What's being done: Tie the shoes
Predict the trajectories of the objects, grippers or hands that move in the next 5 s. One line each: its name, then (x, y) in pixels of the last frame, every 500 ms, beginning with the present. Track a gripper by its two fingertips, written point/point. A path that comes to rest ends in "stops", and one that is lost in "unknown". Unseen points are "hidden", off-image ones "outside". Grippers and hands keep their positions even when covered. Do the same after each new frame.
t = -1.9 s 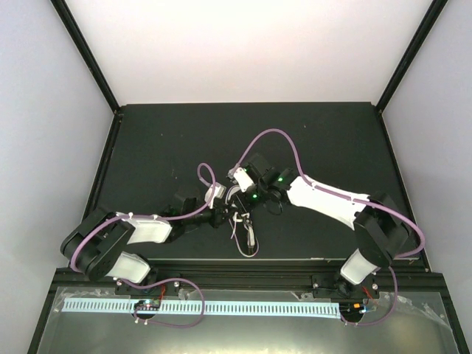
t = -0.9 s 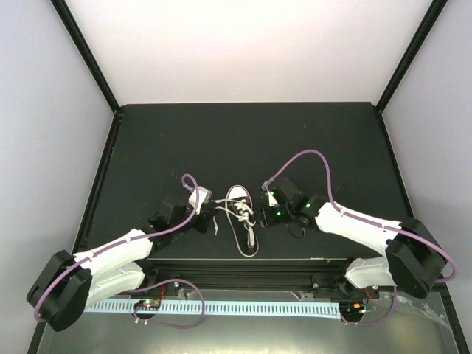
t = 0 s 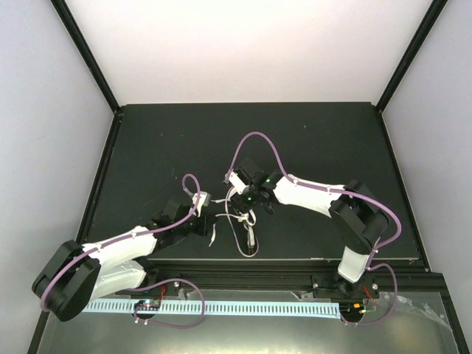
white shoelace: (235, 214) (235, 214) (238, 210) (233, 221) (233, 223) (233, 223) (234, 221) (235, 221) (236, 220) stops
left gripper: (218, 217)/(215, 224) (218, 217)/(215, 224) (219, 208)/(218, 213) (234, 191)/(232, 197) (243, 189)/(242, 194) (246, 191)/(246, 196) (244, 198)/(242, 206) (244, 213)/(242, 218) (242, 220)/(240, 223) (233, 219)/(231, 223) (227, 222)/(226, 227)
right gripper: (232, 204)/(238, 212) (232, 202)/(237, 208) (251, 193)/(254, 197) (226, 231)/(230, 236) (241, 206)/(244, 214) (246, 195)/(247, 202) (249, 190)/(250, 195) (251, 189)/(252, 193) (255, 188)/(256, 192) (269, 189)/(270, 192) (290, 200)/(290, 203)

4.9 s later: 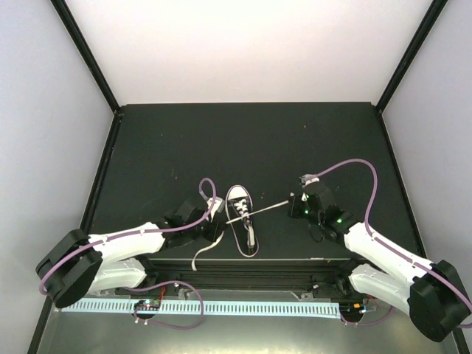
left gripper: (226, 222)/(225, 227) (233, 219)/(231, 224) (236, 217)/(234, 222) (235, 216)/(234, 221) (240, 211)/(239, 216) (242, 210)/(241, 215) (243, 210)/(241, 214) (243, 209)/(242, 213) (232, 208)/(232, 212) (214, 210)/(214, 212) (211, 208)/(211, 211)
right gripper: (289, 199)/(289, 203) (293, 204)/(293, 207) (281, 194)/(281, 198) (243, 188)/(244, 193) (245, 213)/(247, 217) (245, 218)/(247, 223) (242, 216)/(244, 220) (241, 212)/(243, 216) stops

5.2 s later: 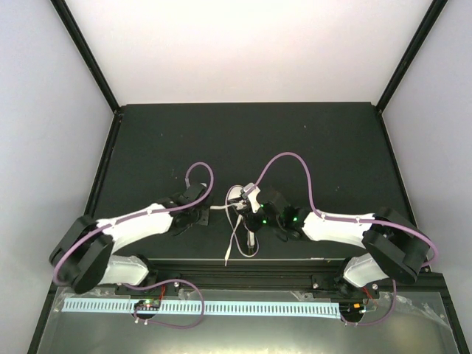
white shoelace: (235, 220) (240, 224) (243, 227) stops
left gripper: (210, 206)/(210, 209) (250, 231)/(247, 237) (251, 231)/(246, 242) (235, 211)/(233, 222) (241, 199)/(240, 207) (242, 201)/(241, 205) (240, 203)/(240, 207) (238, 205)/(238, 209) (237, 207)/(237, 211) stops
right gripper: (238, 210)/(240, 214) (238, 210)/(240, 214) (238, 210)/(240, 214) (238, 210)/(240, 214) (238, 210)/(240, 214) (238, 210)/(240, 214) (239, 211)/(242, 217) (244, 221)/(247, 227) (253, 233)/(255, 237) (256, 230)/(257, 234) (257, 233)/(258, 236)

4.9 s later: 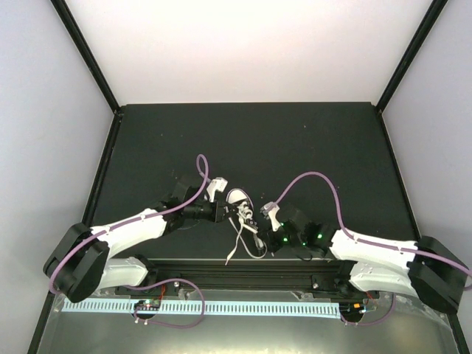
left gripper: (237, 209)/(237, 213) (238, 209)/(238, 212) (238, 209)/(238, 212) (238, 209)/(238, 213) (240, 213)/(239, 218) (239, 235)/(237, 240) (237, 240)/(236, 244) (238, 224)/(236, 231) (243, 217)/(241, 226) (244, 219)/(242, 224) (243, 215)/(242, 219)
right gripper: (257, 232)/(259, 236) (251, 235)/(253, 238) (254, 236)/(256, 240) (254, 236)/(256, 240) (258, 232)/(260, 237) (255, 222)/(257, 231) (253, 221)/(256, 231) stops

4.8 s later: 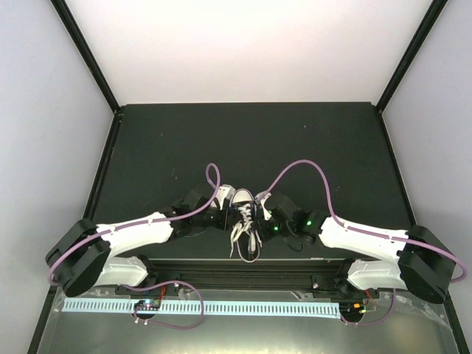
right gripper: (254, 222)/(257, 232) (247, 221)/(251, 231) (243, 220)/(247, 231) (244, 221)/(247, 231) (245, 222)/(248, 229) (246, 222)/(248, 228) stops

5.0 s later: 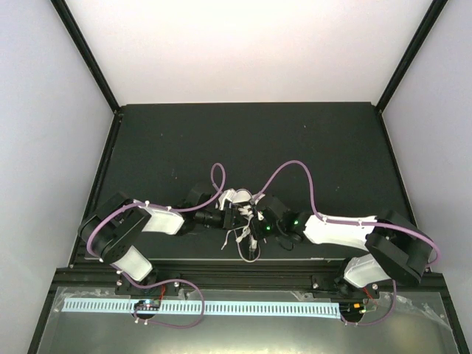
left gripper: (248, 219)/(246, 223) (248, 218)/(247, 222) (244, 217)/(244, 222) (240, 217)/(240, 221) (239, 217)/(239, 221) (239, 217)/(239, 221) (239, 216)/(239, 221) (239, 215)/(239, 222) (239, 213)/(239, 224) (243, 214)/(242, 225) (246, 213)/(244, 223)
right gripper: (249, 223)/(251, 228) (251, 223)/(254, 232) (245, 226)/(248, 234) (239, 228)/(243, 236) (233, 230)/(236, 238) (233, 230)/(236, 238) (242, 231)/(245, 237) (249, 234)/(251, 238) stops

